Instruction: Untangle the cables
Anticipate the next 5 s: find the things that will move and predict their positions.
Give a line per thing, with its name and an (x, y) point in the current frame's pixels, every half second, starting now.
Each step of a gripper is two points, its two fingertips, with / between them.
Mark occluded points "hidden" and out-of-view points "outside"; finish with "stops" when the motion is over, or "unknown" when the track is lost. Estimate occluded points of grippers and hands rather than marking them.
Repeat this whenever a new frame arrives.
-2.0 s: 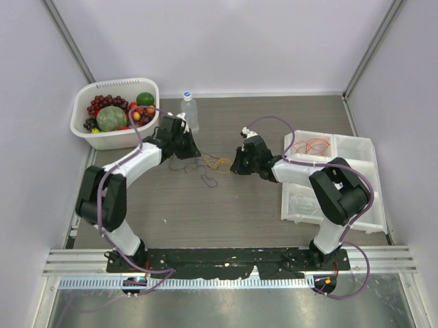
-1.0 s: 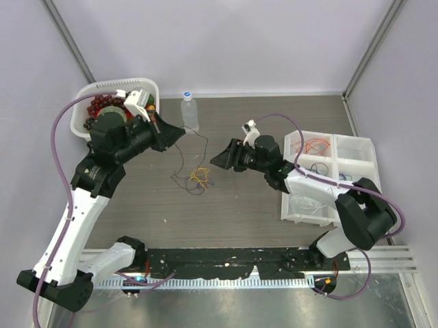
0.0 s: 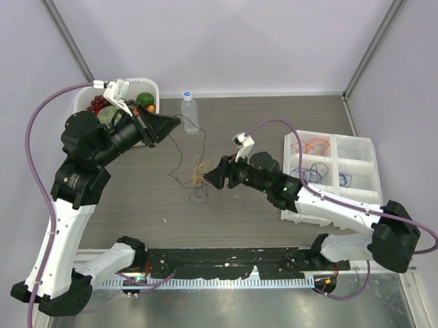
black cable: (187, 156) (171, 149) (152, 143) (156, 147) (157, 148) (162, 161) (174, 156) hidden (164, 179) (150, 191) (159, 189)
yellow cable: (199, 172) (213, 156) (222, 152) (234, 149) (247, 149) (274, 149) (293, 142) hidden (378, 143) hidden hidden
purple cable: (199, 193) (206, 190) stops
robot's left gripper: (178, 119)/(179, 119) (172, 121)/(173, 121) (80, 125)/(80, 125) (79, 129)/(79, 129) (92, 136)/(92, 136) (81, 153)/(82, 153) (100, 160)/(100, 159) (97, 166)/(97, 165) (137, 162)/(138, 162) (142, 162)/(143, 162) (145, 161)/(145, 161)
robot's right gripper: (205, 175)/(217, 170) (209, 164)/(209, 164) (267, 154)/(267, 154) (291, 144)/(292, 144) (303, 134)/(303, 134) (372, 123)/(372, 123) (402, 127)/(402, 127) (402, 129)/(402, 129) (421, 151)/(421, 151) (393, 184)/(393, 184) (399, 201)/(399, 201)

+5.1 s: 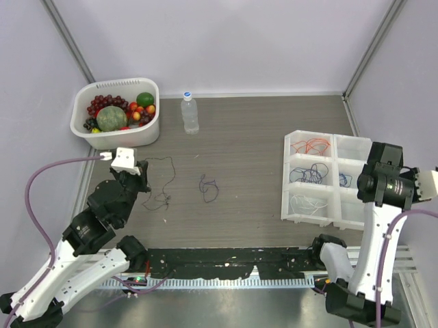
purple cable: (208, 188) (208, 188) (208, 188) (208, 188) (208, 188) (211, 187) (223, 185) (247, 182) (287, 175) (311, 172) (311, 172)
robot's right gripper: (412, 199)/(412, 199) (390, 207)/(390, 207) (378, 197)/(385, 213) (313, 166)/(328, 175) (216, 179)/(232, 177) (195, 184)/(211, 179) (209, 185)/(210, 185) (267, 135)/(267, 135) (313, 152)/(313, 152) (321, 155)/(339, 170) (365, 184)/(375, 207)

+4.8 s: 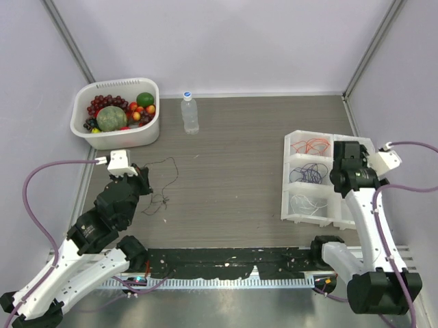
black cable: (160, 189) (161, 189) (163, 189) (181, 197) (198, 203) (202, 204) stops
robot's left gripper: (146, 167)/(147, 167) (150, 168)/(151, 168) (151, 168)/(154, 168) (149, 169)/(173, 169) (147, 169)/(171, 169) (151, 168)/(175, 168) (151, 168)/(175, 169) (160, 177)/(184, 176) (158, 192)/(170, 188) (152, 193)/(163, 189) (153, 193)/(164, 189)
robot's right gripper: (350, 166)/(364, 189) (361, 195)/(373, 217) (361, 202)/(371, 218) (355, 201)/(363, 215) (358, 201)/(358, 201) (369, 183)/(369, 183) (364, 197)/(365, 201) (333, 157)/(345, 168) (201, 184)/(211, 179) (173, 201)/(180, 194) (176, 207)/(182, 200)

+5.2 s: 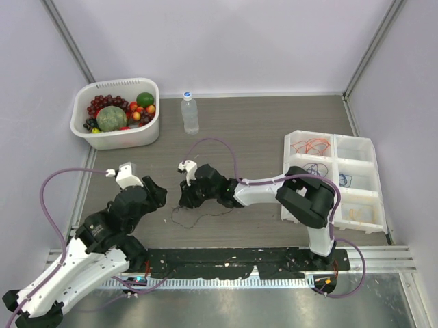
black cable: (202, 206) (210, 196) (211, 195) (205, 191) (206, 186) (209, 186) (210, 193) (209, 194) (208, 194) (209, 188) (243, 133)
robot's left gripper: (153, 193)/(165, 189) (172, 191)/(190, 188) (194, 190)/(198, 190) (185, 176)/(186, 176) (189, 172)/(190, 172) (196, 172)/(198, 172) (177, 188)/(198, 190) (182, 207)/(198, 207) (186, 206)/(200, 205) (182, 200)/(196, 200) (158, 169)/(176, 172)
robot's right gripper: (180, 203)/(182, 201) (199, 178)/(199, 178) (211, 170)/(212, 170) (230, 166)/(230, 166) (254, 148)/(254, 148) (256, 145)/(256, 145) (224, 171)/(224, 171) (219, 187)/(221, 186) (218, 195)/(227, 192) (221, 193)/(221, 193) (292, 128)/(292, 128)

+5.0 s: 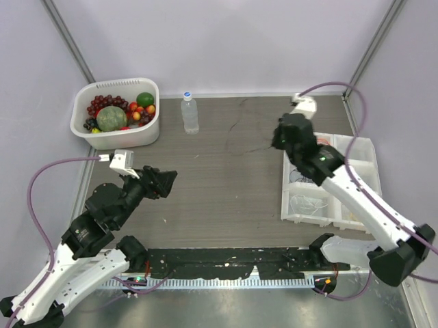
black cable: (243, 133) hidden (342, 147) (345, 146) (348, 149) (345, 147) (345, 146) (347, 147) (347, 148) (344, 145) (344, 144)
robot's right gripper: (276, 132)/(276, 132) (370, 144)/(370, 144) (365, 149)/(365, 149) (369, 153)/(369, 153) (375, 155)/(375, 155) (362, 158)/(362, 158) (355, 158)/(355, 158) (365, 148)/(365, 148) (371, 160)/(371, 160) (363, 154)/(363, 154) (354, 154)/(354, 155)

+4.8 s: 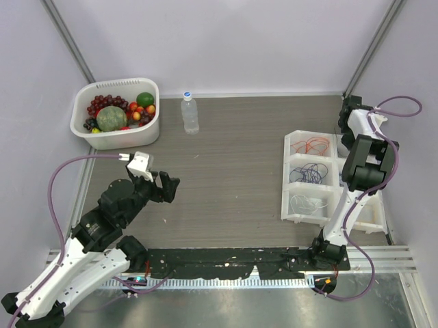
black cable: (344, 143) (344, 144) (344, 146) (344, 147) (343, 147) (338, 146) (333, 145) (338, 154) (344, 157) (349, 150) (346, 150)
robot's right gripper: (355, 155)/(355, 155) (352, 157)/(353, 158) (353, 139)/(370, 151) (345, 132)/(360, 141) (324, 125)/(336, 129) (322, 130)/(331, 132) (325, 132)/(325, 132) (354, 122)/(354, 122) (367, 139)/(367, 139) (375, 119)/(375, 119) (366, 127)/(366, 127)

